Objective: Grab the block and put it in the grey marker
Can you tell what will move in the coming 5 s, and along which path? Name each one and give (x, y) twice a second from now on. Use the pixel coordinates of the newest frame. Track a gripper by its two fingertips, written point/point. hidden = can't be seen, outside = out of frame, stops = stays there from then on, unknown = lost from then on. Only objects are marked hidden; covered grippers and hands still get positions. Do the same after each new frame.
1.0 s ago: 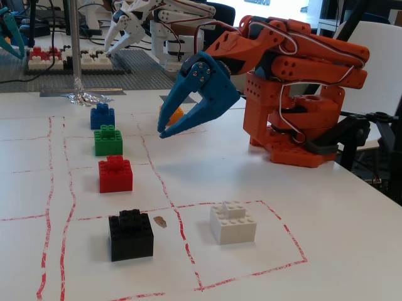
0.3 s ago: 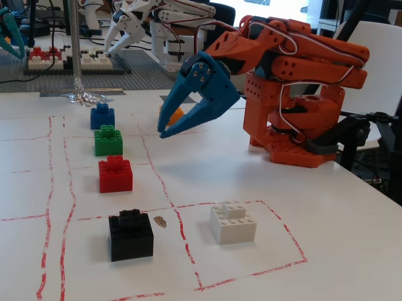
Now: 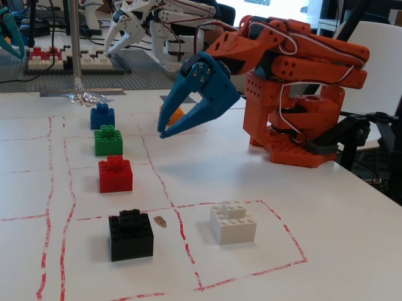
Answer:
blue block: (102, 117) (102, 117) (102, 117) (102, 117) (102, 117) (102, 117) (102, 117) (105, 118) (130, 121) (134, 93) (151, 73)
gripper: (167, 137)/(167, 137) (160, 112)/(160, 112) (145, 97)/(145, 97) (128, 105)/(144, 102) (118, 109)/(149, 104) (113, 118)/(144, 113) (103, 126)/(135, 122) (98, 127)/(120, 125) (131, 130)/(147, 124) (138, 95)/(139, 88) (172, 82)/(168, 77)

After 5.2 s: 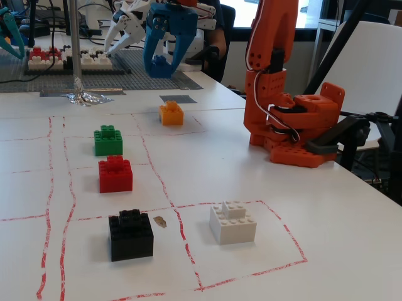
blue block: (160, 68) (167, 75) (174, 83) (177, 90) stops
gripper: (173, 78)/(168, 72) (182, 87)/(177, 81) (185, 95)/(180, 89) (188, 98)/(183, 92) (188, 97)/(181, 89) (195, 90)/(188, 84) (175, 69)/(174, 69) (146, 81)/(146, 81) (149, 114)/(149, 114) (165, 145)/(165, 145) (165, 137)/(165, 137)

